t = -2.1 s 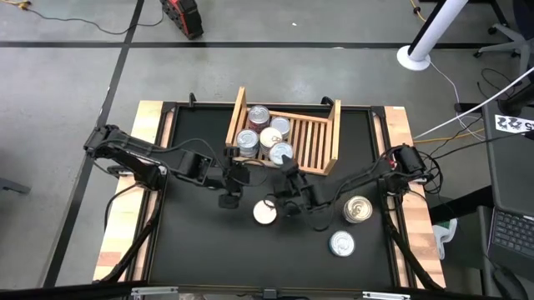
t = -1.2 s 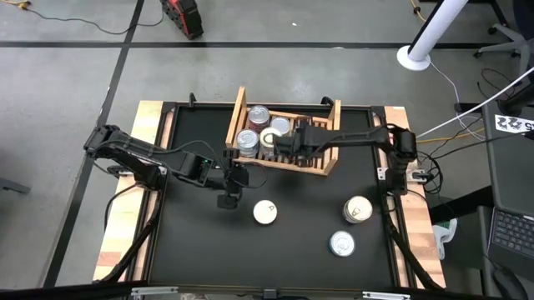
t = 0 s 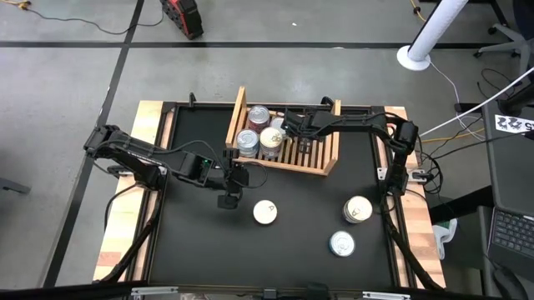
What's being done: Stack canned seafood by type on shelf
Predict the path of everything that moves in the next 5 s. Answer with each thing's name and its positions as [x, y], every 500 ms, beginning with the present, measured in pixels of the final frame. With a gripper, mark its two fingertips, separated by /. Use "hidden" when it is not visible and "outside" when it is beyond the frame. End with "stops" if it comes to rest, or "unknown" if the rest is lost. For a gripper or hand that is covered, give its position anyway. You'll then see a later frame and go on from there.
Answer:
short silver-lid can: hidden hidden hidden hidden hidden hidden [214, 176] [214, 175] [217, 175] [227, 179] [238, 178]
left gripper: [223, 168]/[249, 172] [223, 168]/[249, 172] [223, 168]/[249, 172] [218, 169]/[245, 175] [210, 170]/[236, 180] [206, 170]/[231, 182] [203, 171]/[227, 184] [204, 171]/[224, 183] [208, 172]/[226, 181] [218, 177]/[236, 185] [229, 175]/[247, 184]
right gripper: [293, 133]/[313, 134] [293, 133]/[313, 135] [292, 133]/[314, 135] [291, 134]/[317, 135] [288, 141]/[314, 139] [279, 156]/[302, 149] [270, 172]/[290, 158] [258, 183]/[276, 164] [249, 190]/[265, 169] stops

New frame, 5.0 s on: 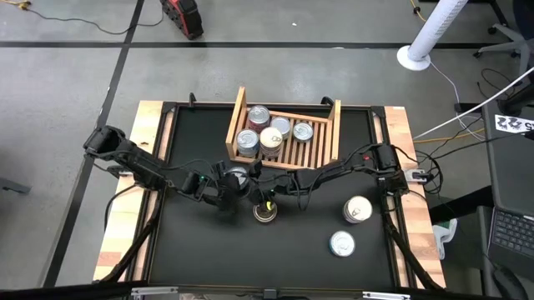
short silver-lid can: [238, 178] [243, 180] [246, 181] [251, 181] [263, 179] [276, 176] hidden hidden hidden hidden hidden
left gripper: [229, 175]/[247, 184] [234, 176]/[253, 185] [237, 177]/[255, 187] [229, 174]/[252, 185] [221, 172]/[246, 183] [216, 170]/[242, 181] stops
right gripper: [247, 192]/[262, 170] [246, 192]/[260, 170] [245, 191]/[256, 172] [248, 191]/[259, 174] [257, 188]/[270, 172] [277, 170]/[292, 158] [288, 144]/[307, 137] [291, 134]/[311, 130] [293, 129]/[313, 126] stops

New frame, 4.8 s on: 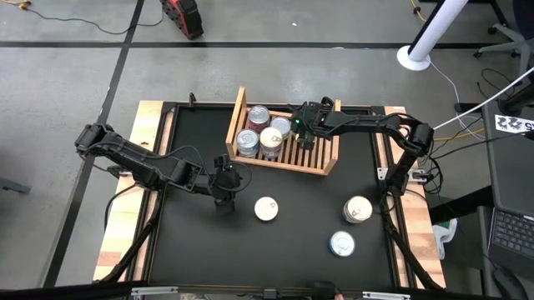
short gold-lid can: [266, 208] [266, 208] [266, 208] [266, 208] [266, 208] [266, 208] [266, 208] [266, 208] [266, 208] [268, 200] [269, 191]
left gripper: [216, 170]/[242, 181] [216, 170]/[242, 181] [216, 170]/[242, 181] [216, 170]/[242, 181] [216, 170]/[242, 181] [221, 176]/[247, 187] [231, 186]/[255, 198] [246, 199]/[267, 216] [255, 200]/[273, 220] [258, 193]/[274, 210] [261, 186]/[276, 200]
right gripper: [293, 130]/[313, 127] [293, 130]/[314, 127] [293, 130]/[315, 127] [293, 130]/[316, 127] [293, 130]/[319, 127] [291, 137]/[318, 132] [289, 154]/[314, 144] [291, 194]/[313, 177] [290, 213]/[310, 194] [287, 210]/[307, 190] [284, 207]/[303, 186]

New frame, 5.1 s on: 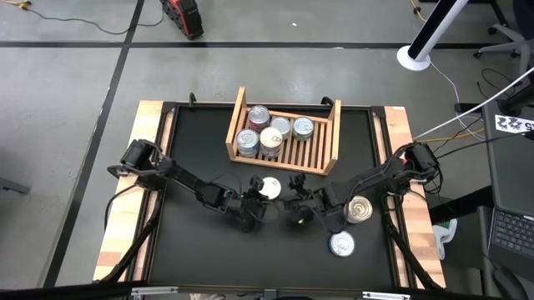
short gold-lid can: [270, 189] [273, 187] [277, 186] [280, 185] [285, 184] [292, 174] [297, 157] hidden hidden hidden hidden
left gripper: [261, 184]/[276, 197] [265, 182]/[280, 196] [268, 181]/[283, 194] [272, 180]/[287, 193] [266, 180]/[285, 198] [256, 181]/[277, 198] [248, 179]/[271, 195] stops
right gripper: [284, 206]/[302, 185] [280, 202]/[298, 182] [277, 199]/[295, 179] [275, 196]/[291, 177] [278, 192]/[293, 177] [285, 182]/[301, 168] [289, 164]/[306, 152] [289, 158]/[307, 149] stops

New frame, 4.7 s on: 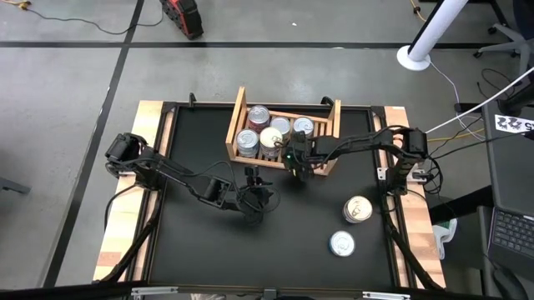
wide gold-lid can: [357, 209] [357, 209] [357, 209] [357, 209] [357, 209] [357, 209] [357, 209] [355, 205] [353, 200] [347, 195] [334, 190]
left gripper: [248, 179]/[271, 195] [248, 179]/[271, 195] [248, 179]/[271, 195] [248, 179]/[271, 195] [260, 180]/[282, 197] [266, 180]/[288, 198] stops
right gripper: [287, 156]/[305, 148] [287, 157]/[306, 150] [286, 158]/[308, 150] [286, 160]/[311, 150] [301, 184]/[324, 169] [327, 211]/[351, 196] [342, 214]/[368, 205] [343, 211]/[368, 202] [342, 206]/[364, 197] [336, 202]/[357, 192] [324, 198]/[343, 187]

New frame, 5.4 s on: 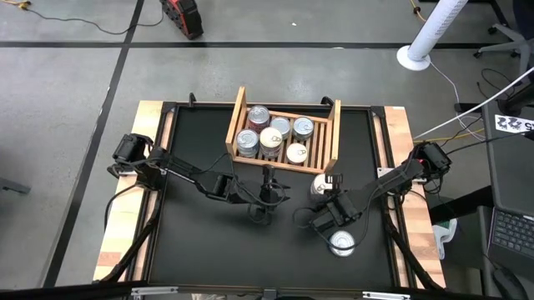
left gripper: [268, 180]/[290, 197] [279, 181]/[293, 200] [290, 182]/[298, 203] [304, 180]/[310, 203] [310, 179]/[316, 203] stops
right gripper: [314, 195]/[332, 182] [311, 196]/[329, 183] [310, 197]/[327, 183] [309, 198]/[326, 184] [309, 198]/[326, 184] [307, 199]/[325, 185] stops

